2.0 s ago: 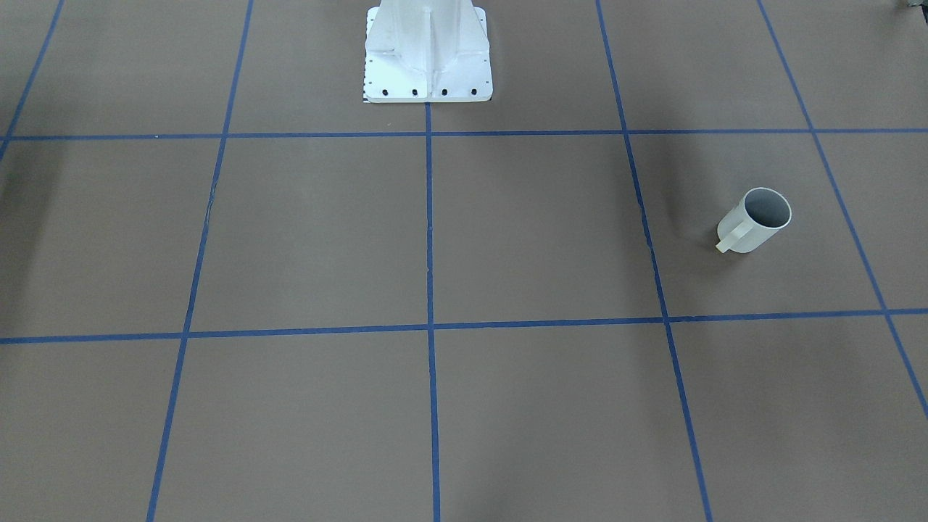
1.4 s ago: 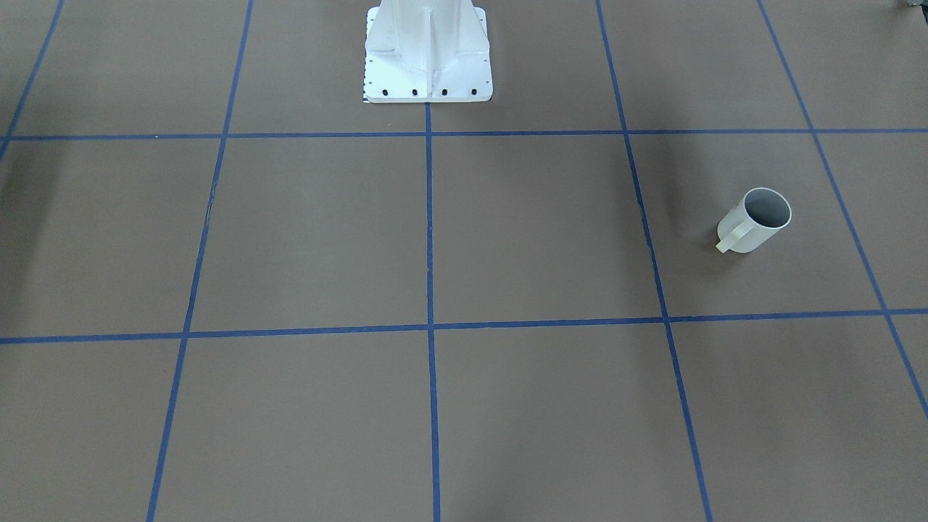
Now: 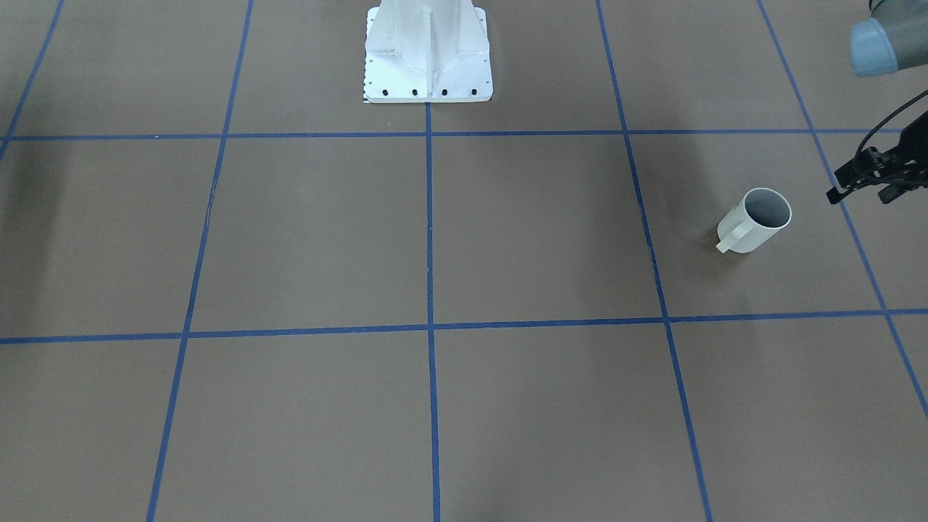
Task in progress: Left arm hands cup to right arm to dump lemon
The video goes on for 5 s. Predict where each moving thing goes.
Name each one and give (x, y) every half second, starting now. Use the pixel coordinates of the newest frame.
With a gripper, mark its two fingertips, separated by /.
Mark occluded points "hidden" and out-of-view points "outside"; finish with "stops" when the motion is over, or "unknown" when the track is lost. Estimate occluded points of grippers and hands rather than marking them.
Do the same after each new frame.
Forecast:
white mug: (754, 220) (754, 220) (754, 220) (753, 229) (751, 240) (750, 252) (726, 270) (648, 277) (545, 268) (455, 260) (442, 260)
yellow-green lemon: hidden hidden hidden hidden hidden hidden (724, 271) (645, 276) (541, 268) (451, 261) (438, 261)
robot's left gripper: (877, 201)/(828, 201) (829, 208)/(782, 211) (810, 209)/(765, 213) (794, 216)/(772, 218) (775, 215)/(773, 215) (781, 239)/(779, 240) (759, 252)/(757, 253) (677, 248)/(675, 250) (563, 248)/(562, 250) (481, 230)/(479, 231) (469, 233)/(467, 235)
robot's right gripper: outside outside outside outside outside outside outside (117, 279)/(48, 309) (223, 274)/(157, 309) (293, 237)/(237, 281) (339, 213)/(288, 260)

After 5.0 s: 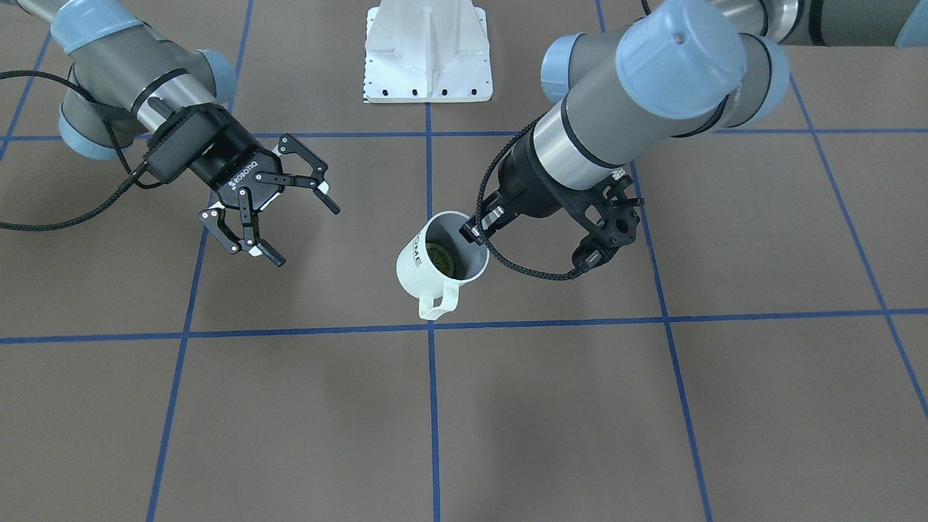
white mug: (442, 260) (425, 266) (407, 273) (386, 261) (372, 250) (359, 238) (355, 235) (352, 233) (346, 234) (338, 238) (283, 255)
yellow-green lemon: (438, 261) (422, 267) (406, 273) (383, 261) (369, 251) (357, 241) (353, 238) (349, 237) (345, 240) (338, 244) (288, 260)
robot's left gripper: (469, 233)/(467, 235) (449, 251)/(447, 253) (434, 246)/(432, 248) (412, 235)/(410, 237) (396, 224)/(395, 225) (383, 212)/(381, 214) (381, 210)/(379, 211) (379, 208)/(377, 209) (391, 195)/(358, 217) (410, 195)/(360, 229) (449, 229)/(401, 268)
robot's right gripper: (339, 213)/(288, 260) (364, 212)/(311, 256) (378, 217)/(325, 256) (381, 219)/(327, 256) (380, 221)/(326, 258) (382, 220)/(328, 257) (382, 220)/(327, 256) (380, 221)/(326, 257) (375, 224)/(323, 258) (371, 226)/(319, 259) (331, 248)/(273, 280)

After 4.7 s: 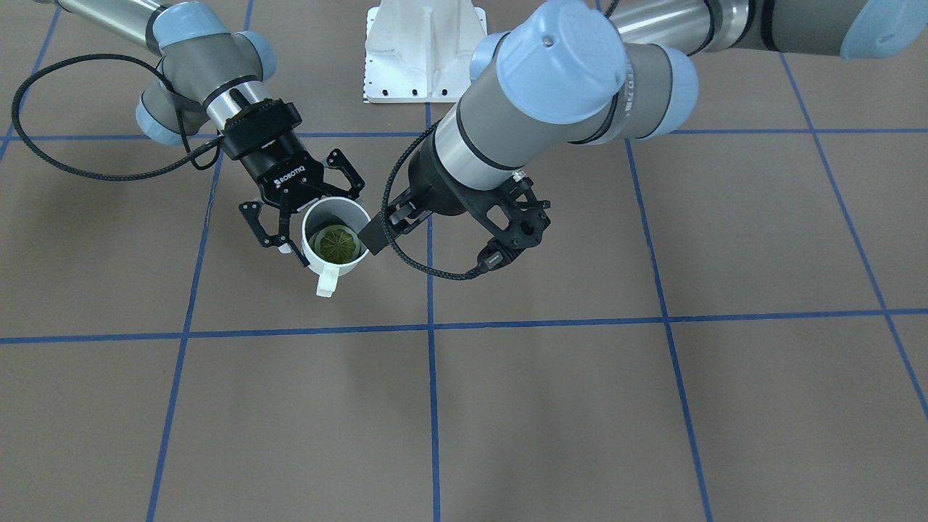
white mug: (335, 239) (245, 267) hidden hidden hidden hidden hidden hidden hidden hidden hidden
yellow-green lemon: (335, 245) (253, 271) hidden hidden hidden hidden hidden hidden hidden hidden hidden
robot's left gripper: (423, 206)/(372, 243) (461, 238)/(414, 278) (471, 243)/(423, 281) (481, 246)/(432, 282) (484, 246)/(435, 281) (482, 244)/(433, 279) (483, 245)/(433, 279) (544, 242)/(492, 261) (616, 239)/(563, 240) stops
robot's right gripper: (363, 231)/(310, 264) (294, 263)/(232, 293) (174, 262)/(108, 290) (47, 210)/outside outside outside outside outside outside outside outside

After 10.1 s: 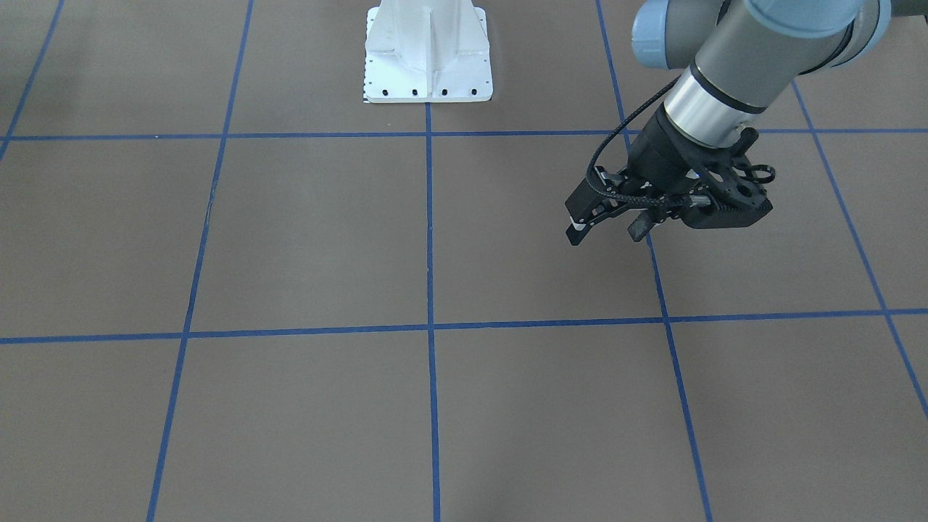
white mug: hidden hidden hidden hidden hidden hidden hidden (128, 340) (266, 298) (330, 268) (346, 254)
robot's left gripper: (630, 238)/(573, 240) (629, 237)/(572, 239) (627, 237)/(570, 239) (624, 236)/(567, 238) (623, 235)/(566, 236) (624, 234)/(567, 235) (619, 233)/(562, 234) (603, 233)/(546, 234) (525, 204)/(467, 206) (495, 204)/(436, 209) (485, 229)/(426, 235)
robot's right gripper: outside outside outside outside outside outside outside (202, 340)/(126, 357) (315, 301)/(249, 313) (365, 266)/(304, 275) (375, 256)/(317, 264)

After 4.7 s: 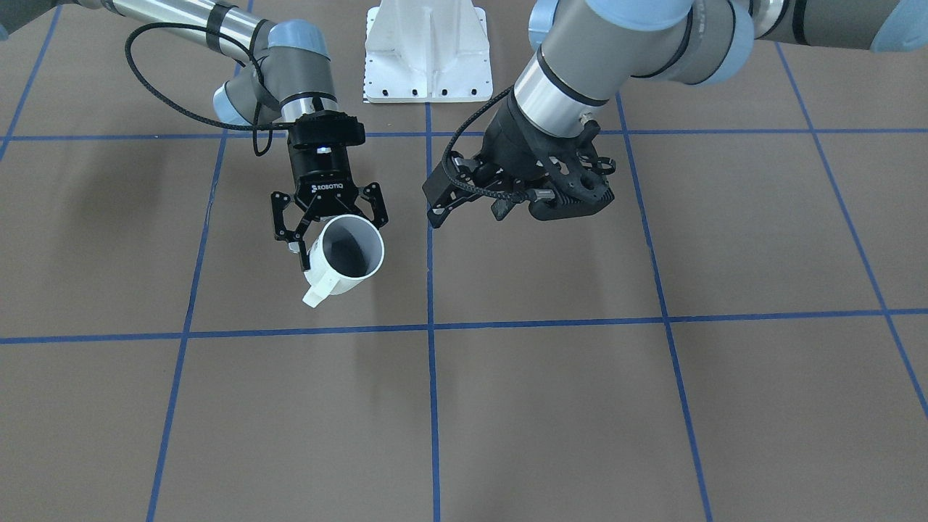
robot's left gripper: (493, 215)/(435, 221) (466, 242)/(405, 249) (444, 250)/(387, 257) (431, 246)/(381, 252) (417, 244)/(376, 247) (407, 243)/(372, 246) (401, 246)/(374, 249) (399, 249)/(380, 251) (397, 248)/(379, 249) (387, 247)/(383, 247) (388, 247)/(385, 247)
robot's right gripper: (370, 261)/(310, 270) (380, 253)/(321, 261) stops

